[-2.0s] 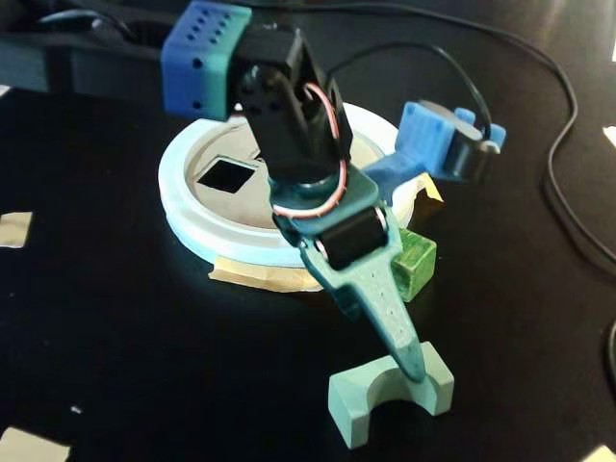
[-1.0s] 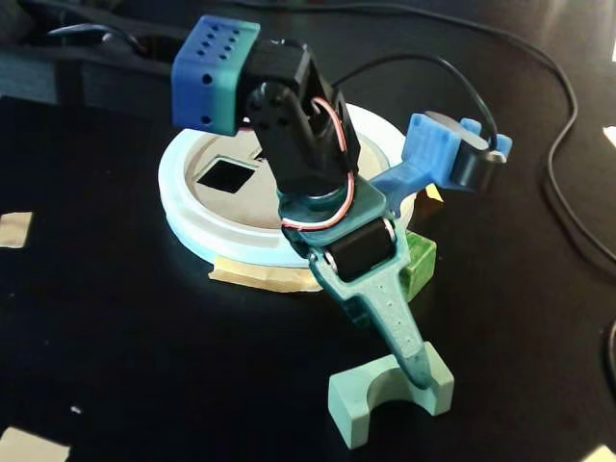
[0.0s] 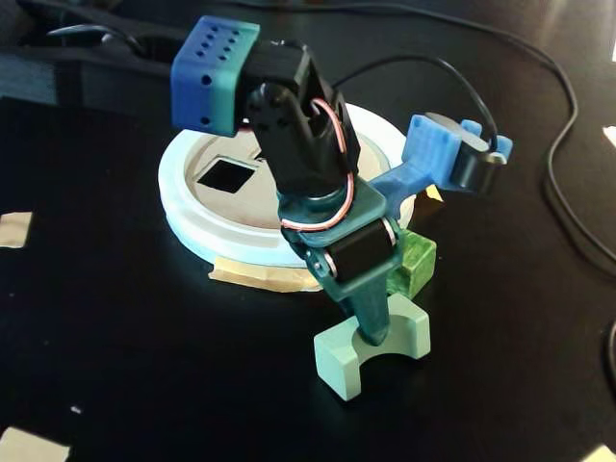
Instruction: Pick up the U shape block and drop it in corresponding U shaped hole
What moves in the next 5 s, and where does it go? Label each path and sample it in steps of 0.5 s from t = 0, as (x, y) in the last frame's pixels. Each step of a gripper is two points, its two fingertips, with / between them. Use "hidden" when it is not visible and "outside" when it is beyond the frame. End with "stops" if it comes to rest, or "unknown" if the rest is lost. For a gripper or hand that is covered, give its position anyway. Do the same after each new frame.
mint green U-shaped block: (372, 344) (351, 300) (322, 240) (294, 181) (280, 154) (267, 128) (263, 150) (282, 146) (286, 143) (291, 143) (295, 147)
gripper: (372, 329)/(374, 331) (364, 328)/(364, 328) (309, 290)/(309, 290) (289, 179)/(289, 179) (267, 36)/(267, 36) (259, 89)/(259, 89) (257, 148)/(257, 148) (286, 140)/(286, 140) (280, 139)/(280, 139) (297, 142)/(297, 142) (308, 147)/(303, 174)

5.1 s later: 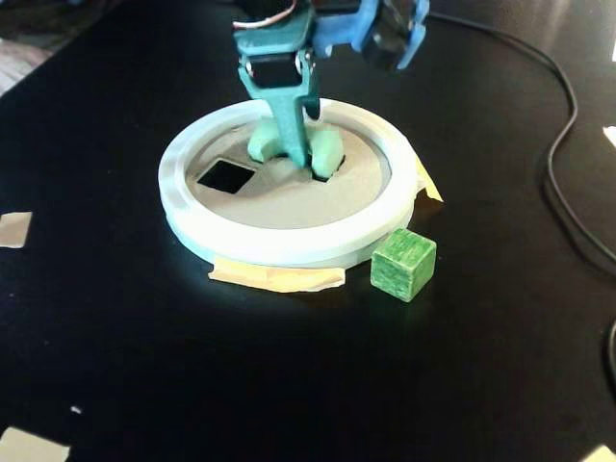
gripper: (308, 147)/(302, 178) (308, 149)/(306, 183) (280, 143)/(277, 177) (279, 46)/(283, 79) (294, 42)/(300, 75) (298, 35)/(316, 87) (303, 80)/(316, 133) (297, 99)/(310, 152) (317, 2)/(340, 57) (319, 152)/(409, 170) (261, 164)/(384, 141)

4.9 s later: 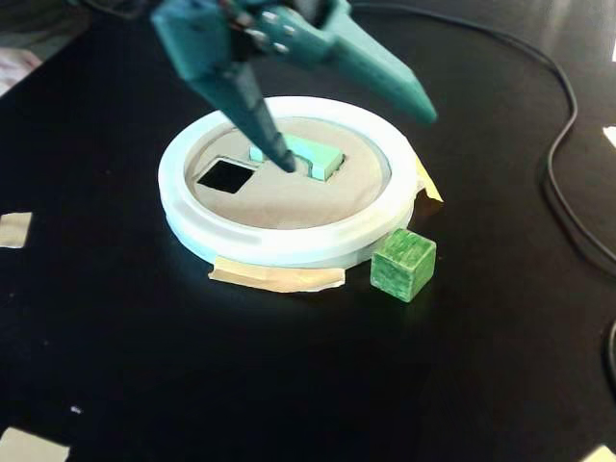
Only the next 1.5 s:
gripper: (296, 165)/(416, 141) (11, 166)/(95, 139) (37, 283)/(106, 261) (17, 324)/(92, 326)

